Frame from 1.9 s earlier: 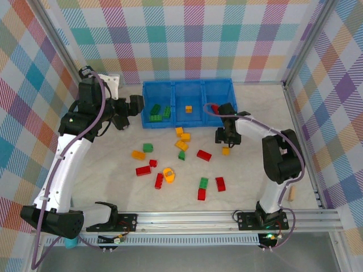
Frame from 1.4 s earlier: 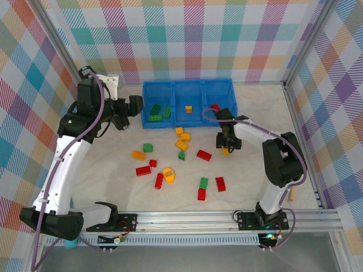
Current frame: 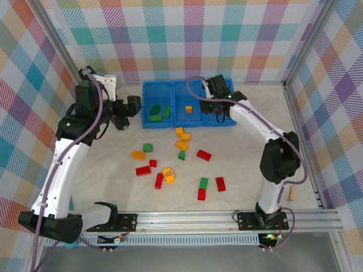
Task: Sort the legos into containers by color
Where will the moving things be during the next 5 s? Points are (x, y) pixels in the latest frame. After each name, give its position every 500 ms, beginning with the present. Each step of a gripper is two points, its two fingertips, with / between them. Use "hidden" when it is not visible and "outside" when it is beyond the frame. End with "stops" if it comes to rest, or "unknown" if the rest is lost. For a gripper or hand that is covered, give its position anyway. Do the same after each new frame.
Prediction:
robot's right gripper: (204, 107)/(209, 105) (189, 106)/(194, 103) (185, 110)/(192, 104) (188, 110)/(195, 102) (200, 152)/(206, 143) (199, 160)/(207, 151) (203, 160)/(209, 153) (212, 146)/(215, 144) (221, 105)/(225, 103) (219, 106)/(223, 104) (217, 107)/(225, 103)

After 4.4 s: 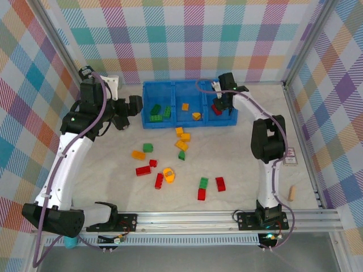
long red lego brick: (221, 184) (221, 184) (221, 184) (221, 184) (221, 184) (221, 184) (218, 172) hidden hidden (222, 114) (223, 115)
robot's left gripper: (115, 99)/(138, 100) (115, 99)/(138, 100) (113, 99)/(136, 100) (109, 98)/(133, 99) (109, 98)/(133, 99) (110, 98)/(134, 100) (110, 98)/(134, 100) (108, 98)/(132, 100) (110, 98)/(134, 100) (110, 98)/(134, 100) (106, 98)/(131, 100)
robot's right gripper: (219, 106)/(223, 104) (217, 107)/(224, 104) (223, 105)/(233, 101) (223, 155)/(236, 155) (214, 182)/(228, 182) (216, 186)/(228, 185) (216, 183)/(222, 182) (220, 127)/(226, 127) (217, 108)/(223, 107) (217, 110)/(225, 109) (219, 109)/(230, 108)

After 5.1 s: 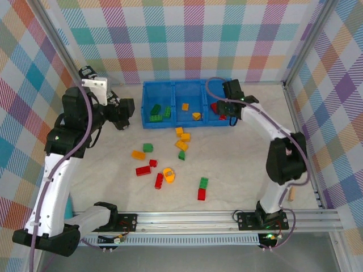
green lego brick: (204, 183) (204, 183) (204, 183) (205, 184) (203, 174) (188, 137) (173, 117) (158, 112) (154, 111) stops
robot's right gripper: (220, 109)/(232, 109) (209, 158)/(223, 160) (202, 173)/(216, 178) (201, 179)/(213, 183) (205, 181)/(212, 182) (190, 143)/(196, 143) (162, 99)/(167, 97) (156, 103)/(159, 99) (153, 112)/(158, 106) (153, 108)/(160, 100) (184, 129)/(196, 126)

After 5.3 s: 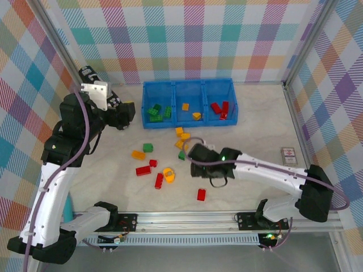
short red lego brick: (201, 194) (201, 194) (201, 193) (201, 192) (200, 190) hidden hidden hidden hidden (218, 97) (218, 97)
robot's right gripper: (196, 169)/(208, 169) (198, 184)/(213, 187) (195, 190)/(208, 194) (197, 194)/(205, 196) (201, 180)/(207, 181) (225, 109)/(231, 110) (216, 97)/(221, 97) (212, 100)/(221, 100) (214, 97)/(226, 99) (197, 133)/(210, 135) (183, 149)/(197, 152)

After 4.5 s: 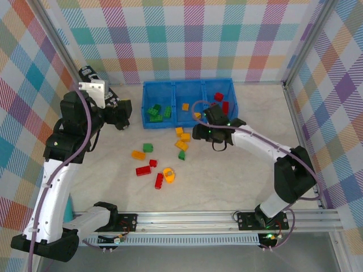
small green lego brick: (181, 155) (181, 155) (181, 155) (181, 155) hidden hidden hidden hidden (167, 119) stops
robot's left gripper: (100, 98)/(126, 100) (103, 99)/(129, 101) (105, 99)/(130, 102) (104, 99)/(129, 102) (102, 98)/(128, 100) (105, 104)/(130, 106) (121, 135)/(141, 134) (138, 165)/(155, 162) (146, 179)/(161, 179) (151, 182)/(162, 184) (160, 180)/(163, 180)
robot's right gripper: (197, 133)/(210, 135) (183, 150)/(197, 152) (174, 153)/(188, 155) (178, 155)/(184, 155) (178, 146)/(184, 145) (159, 95)/(164, 92) (158, 109)/(162, 105) (155, 112)/(162, 104) (155, 104)/(167, 89) (174, 105)/(189, 87) (211, 116)/(232, 99)

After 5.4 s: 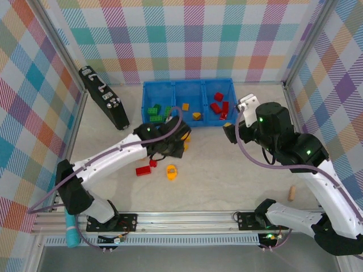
long red lego brick: hidden hidden hidden (214, 96) (217, 104) stops
long red lego brick: (216, 108) hidden (216, 109) (216, 109) (215, 114) (213, 117) stops
robot's left gripper: (174, 149)/(178, 150) (207, 120)/(211, 122) (211, 102)/(214, 102) (212, 102)/(215, 102) (210, 99)/(217, 98) (181, 99)/(192, 101) (148, 144)/(161, 146) (147, 155)/(159, 157) (149, 160)/(160, 162) (149, 164)/(158, 165) (158, 158)/(164, 158)
robot's right gripper: (229, 123)/(253, 109) (243, 116)/(272, 107) (238, 118)/(265, 111) (229, 119)/(255, 112) (226, 119)/(251, 112) (221, 121)/(245, 113) (208, 119)/(230, 109) stops

